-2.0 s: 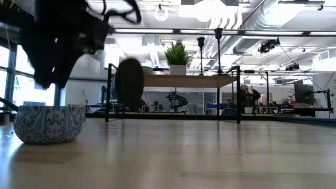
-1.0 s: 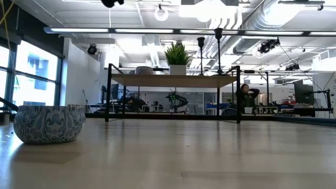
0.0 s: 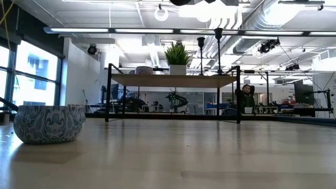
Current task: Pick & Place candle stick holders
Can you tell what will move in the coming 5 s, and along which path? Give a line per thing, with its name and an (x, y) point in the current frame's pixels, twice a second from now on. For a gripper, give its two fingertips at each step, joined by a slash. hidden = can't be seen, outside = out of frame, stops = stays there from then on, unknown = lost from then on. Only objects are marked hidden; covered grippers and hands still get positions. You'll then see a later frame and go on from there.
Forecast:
black candlestick holder: (181, 1) (198, 1) (192, 1) (193, 1) (194, 1) hidden hidden hidden hidden (200, 0) (201, 1)

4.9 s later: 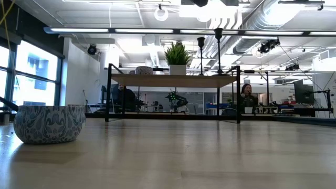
black candlestick holder: (201, 1) (205, 4) (210, 2) hidden hidden hidden (180, 0) (175, 7) (174, 23) (183, 34) (189, 44)
robot's left gripper: outside outside outside outside outside outside outside outside outside outside (138, 4)/outside
robot's right gripper: outside outside outside outside outside outside outside (169, 4)/(169, 4) (171, 25)/(172, 25) (179, 34)/(179, 34) (187, 43)/(187, 43)

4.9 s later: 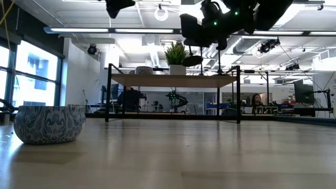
black candlestick holder: (189, 43) (191, 48) (191, 50) (194, 51) stops
robot's left gripper: (135, 2)/outside (145, 11)/outside (145, 12)/outside (146, 13)/outside (145, 12)/outside (145, 12)/outside (145, 12)/outside (145, 10)/outside (145, 9)/outside outside outside
robot's right gripper: (185, 42)/(186, 42) (188, 50)/(189, 50) (188, 56)/(188, 56) (188, 58)/(189, 59) (187, 58)/(189, 59) (184, 55)/(190, 57) (183, 48)/(192, 51) (188, 48)/(197, 49) (193, 40)/(202, 40) (200, 1)/(208, 5) outside

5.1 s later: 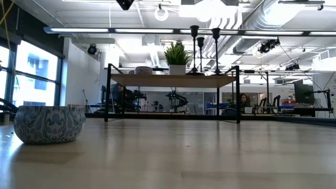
robot's left gripper: outside outside outside outside outside outside outside outside (84, 9)/outside (72, 35)/outside (60, 75)/(20, 48)

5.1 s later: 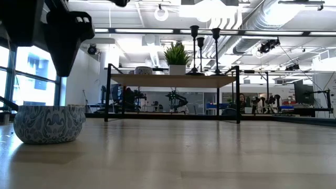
blue patterned bowl: (50, 124) (50, 124) (52, 125) (56, 125) (56, 125) (56, 125) (56, 125) (57, 125) (80, 98) (110, 64) (139, 29)
robot's left gripper: (63, 76)/(25, 48) (57, 80)/(35, 62) (39, 116)/(19, 112) (54, 115)/(35, 113) (67, 116)/(56, 111) (62, 126)/(51, 122) (64, 130)/(56, 127) (65, 138)/(61, 139) (45, 101)/(35, 99) (107, 35)/(115, 26) (140, 25)/(154, 18)

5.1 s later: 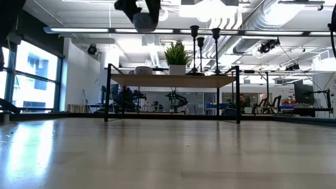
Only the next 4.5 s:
blue patterned bowl: (145, 23) (138, 42) (128, 56) (125, 63) (130, 66) stops
robot's left gripper: (140, 31)/(154, 24) (134, 47)/(146, 43) (122, 62)/(135, 60) (117, 68)/(129, 67) (124, 70)/(137, 68) (125, 71)/(139, 68) (126, 71)/(139, 69) (126, 70)/(140, 68) (133, 57)/(146, 52) (140, 30)/(153, 19)

